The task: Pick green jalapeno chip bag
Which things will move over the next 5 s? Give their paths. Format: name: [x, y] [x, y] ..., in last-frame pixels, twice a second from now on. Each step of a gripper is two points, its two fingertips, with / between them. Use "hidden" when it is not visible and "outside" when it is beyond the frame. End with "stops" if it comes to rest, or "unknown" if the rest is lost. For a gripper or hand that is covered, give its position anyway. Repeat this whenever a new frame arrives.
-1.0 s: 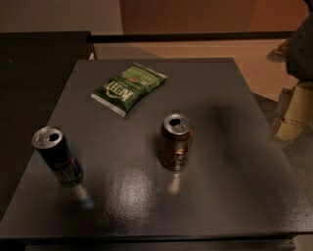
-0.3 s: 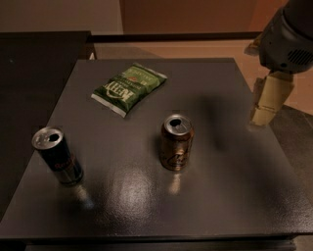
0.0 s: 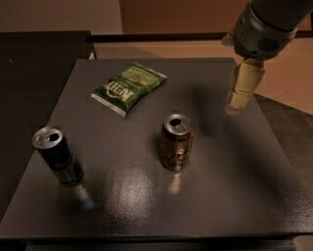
green jalapeno chip bag: [129, 89] [129, 89] [129, 89] [129, 89] [129, 89] [129, 89] [129, 89] [130, 88] [132, 85] [131, 77] [130, 69]
robot gripper: [232, 113]/[223, 43] [209, 100]/[196, 36] [190, 99]/[172, 40] [171, 103]/[149, 49] [158, 104]/[134, 55] [149, 105]/[125, 60] [145, 105]/[123, 65] [143, 100]/[128, 75] [141, 93]/[134, 80] [141, 83]/[134, 71] [141, 73]/[134, 61]

